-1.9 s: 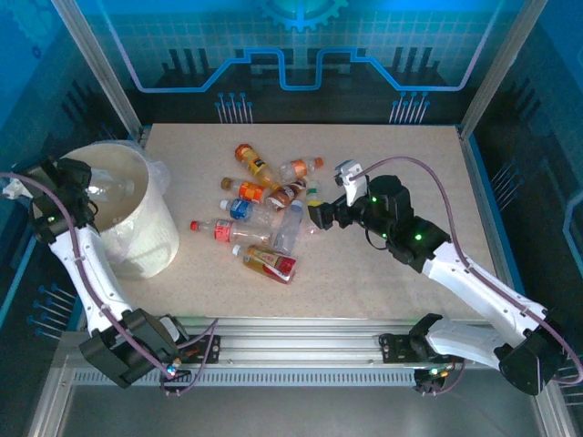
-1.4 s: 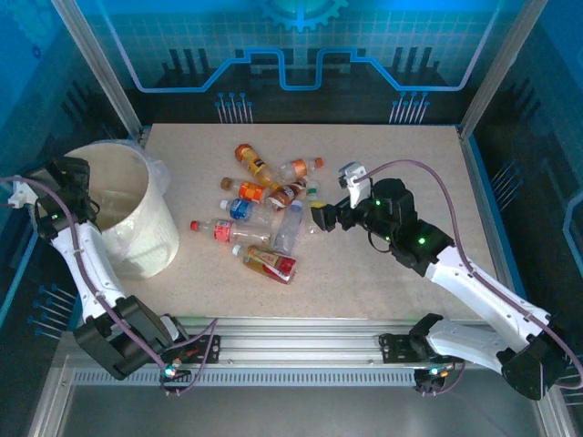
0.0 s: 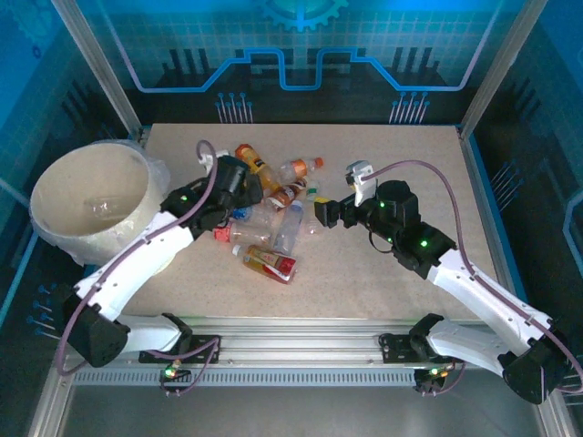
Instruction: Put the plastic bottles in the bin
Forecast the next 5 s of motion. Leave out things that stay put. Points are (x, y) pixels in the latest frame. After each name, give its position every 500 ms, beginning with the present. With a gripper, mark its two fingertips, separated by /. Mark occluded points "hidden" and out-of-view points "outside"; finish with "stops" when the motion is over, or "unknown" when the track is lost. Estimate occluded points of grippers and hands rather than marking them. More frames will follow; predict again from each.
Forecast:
bottle with red and gold label: (267, 263) (267, 263) (265, 266) (260, 272) (253, 256) (248, 210) (187, 185) (126, 160) (91, 174) (85, 202) (91, 208)
robot's left gripper: (216, 192)/(251, 184) (231, 265)/(257, 244) (250, 272)/(269, 252) (246, 284)/(265, 267) (246, 273)/(263, 262) (239, 209)/(260, 202) (219, 153)/(244, 149) (127, 130)/(154, 118) (58, 185)/(76, 162) (73, 221)/(86, 195) (66, 224)/(81, 188)
robot's right gripper: (318, 198)/(348, 182) (321, 198)/(351, 183) (322, 203)/(353, 188) (325, 206)/(355, 191) (327, 206)/(358, 191) (318, 211)/(345, 191) (310, 216)/(333, 193) (306, 210)/(330, 188) stops

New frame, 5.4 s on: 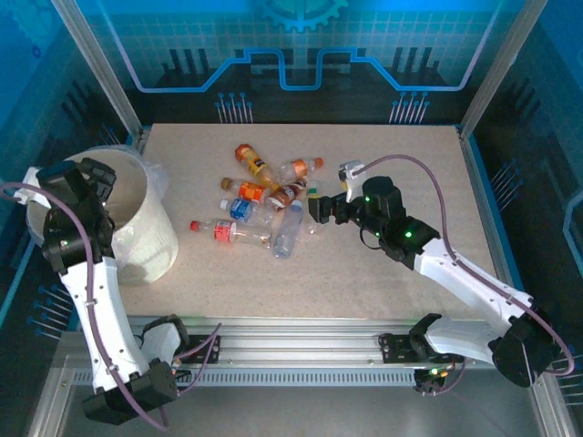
clear bottle with green cap: (312, 208) (312, 208) (313, 209) (317, 209) (320, 208) (319, 206) (319, 205) (322, 205) (318, 197) (307, 189) (294, 189)
robot's left gripper: (71, 208)/(91, 170) (112, 174)/(129, 143) (181, 165)/(203, 147) (190, 174)/(212, 156) (207, 179)/(230, 164) (208, 179)/(231, 164) (206, 181)/(231, 166) (213, 182)/(238, 169) (244, 185)/(269, 177) (279, 189)/(306, 183) (280, 188)/(304, 178)
robot's right gripper: (312, 197)/(342, 185) (318, 214)/(348, 212) (307, 225)/(334, 224) (303, 225)/(326, 222) (309, 224)/(330, 221) (311, 216)/(335, 215) (310, 215)/(336, 215) (317, 220)/(334, 219) (321, 211)/(338, 209) (307, 212)/(321, 207) (291, 211)/(304, 202)

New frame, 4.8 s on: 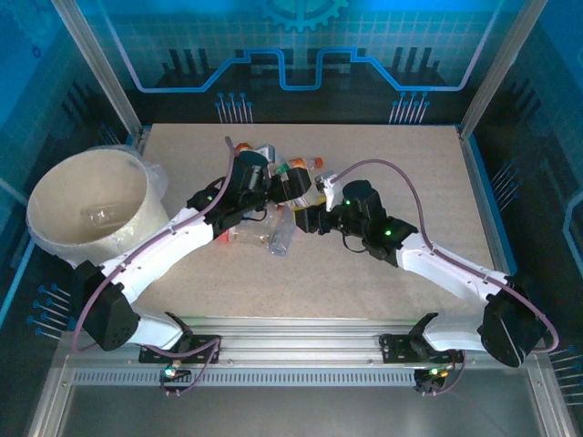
clear bottle with green cap: (296, 189) (291, 188) (245, 180) (199, 172) (146, 170) (109, 176) (119, 182) (130, 186) stops
robot's left gripper: (278, 187)/(306, 179) (285, 187)/(302, 180) (261, 176)/(278, 170) (203, 168)/(222, 162) (124, 162)/(149, 152) (77, 179)/(98, 163) (109, 185)/(130, 163) (105, 185)/(130, 158) (166, 161)/(197, 145) (231, 187)/(265, 179) (236, 220)/(263, 203)
robot's right gripper: (295, 211)/(309, 204) (288, 210)/(302, 202) (278, 214)/(300, 194) (302, 206)/(330, 185) (326, 195)/(357, 182) (333, 195)/(363, 185) (330, 197)/(360, 185) (330, 199)/(359, 186) (328, 198)/(356, 189) (330, 197)/(359, 188) (332, 198)/(362, 191)

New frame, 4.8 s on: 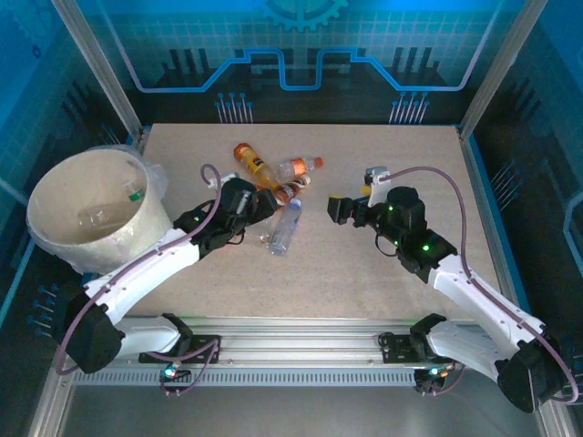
clear cola bottle with red cap: (231, 232) (231, 232) (230, 230) (230, 233) (233, 229) (236, 198) (224, 165) (163, 143) (100, 148) (65, 184) (68, 196)
robot's left gripper: (237, 212)/(267, 199) (222, 232)/(243, 209) (213, 237)/(227, 214) (216, 241)/(226, 223) (218, 227)/(230, 214) (228, 192)/(244, 188) (221, 152)/(239, 155) (171, 125)/(195, 128) (69, 133)/(95, 125) (53, 188)/(73, 173) (27, 203)/(55, 179)
robot's right gripper: (332, 196)/(361, 189) (332, 200)/(362, 193) (333, 202)/(362, 196) (333, 203)/(363, 197) (330, 203)/(359, 196) (329, 203)/(357, 195) (315, 204)/(340, 192) (295, 206)/(318, 190) (294, 204)/(317, 188) (293, 204)/(317, 189) (289, 202)/(312, 186)

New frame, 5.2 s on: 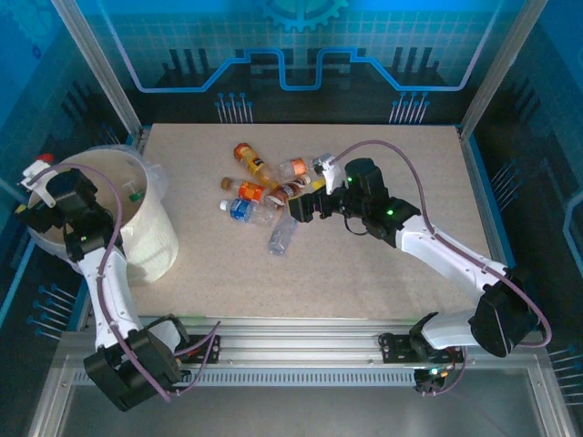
clear cola bottle with red cap: (73, 196) (112, 204) (111, 205) (110, 206) (110, 206) (110, 206) (110, 206) hidden hidden (110, 206) (110, 206)
bluish clear bottle with white cap: (284, 228) (284, 228) (284, 228) (282, 222) (275, 207) (269, 193) (249, 177) (209, 161) (157, 143) hidden (73, 217)
robot's left gripper: (25, 206)/(58, 177) (31, 188)/(62, 151) (154, 175)/(187, 158) (179, 171)/(209, 160) (218, 176)/(242, 163) (254, 185)/(276, 176) (265, 182)/(280, 176) (233, 164)/(249, 161) (99, 131)/(125, 123) (57, 176)/(79, 163) (52, 187)/(85, 162)
robot's right gripper: (289, 201)/(313, 186) (293, 194)/(321, 189) (280, 222)/(309, 225) (268, 242)/(296, 243) (292, 243)/(309, 241) (278, 209)/(291, 205) (261, 215)/(272, 208) (261, 214)/(282, 198) (275, 203)/(301, 190) (276, 203)/(303, 189) (282, 201)/(309, 187)

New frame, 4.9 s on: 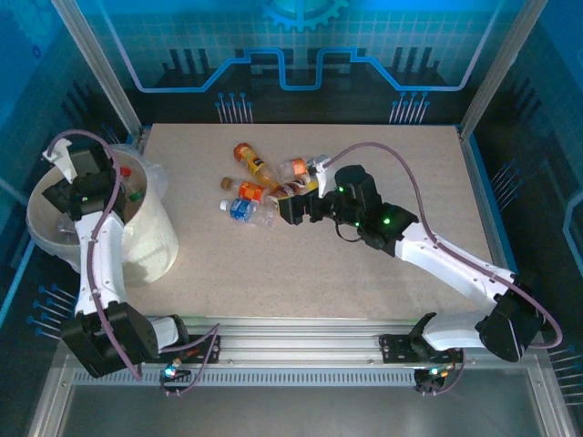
clear bottle with blue label: (249, 211) (249, 211) (249, 211) (249, 212) (248, 214) (247, 216) (238, 203) (205, 157) (123, 147) hidden hidden
robot's left gripper: (55, 191)/(87, 167) (62, 169)/(96, 140) (184, 153)/(220, 141) (230, 185)/(261, 174) (234, 222)/(252, 201) (242, 229)/(254, 211) (238, 219)/(250, 207) (211, 165)/(229, 159) (107, 148)/(130, 137) (59, 185)/(77, 168) (67, 209)/(85, 176)
robot's right gripper: (281, 200)/(308, 187) (289, 200)/(317, 188) (311, 198)/(342, 194) (323, 197)/(354, 196) (330, 201)/(362, 202) (334, 203)/(365, 204) (326, 205)/(356, 202) (313, 203)/(342, 195) (309, 199)/(338, 189) stops

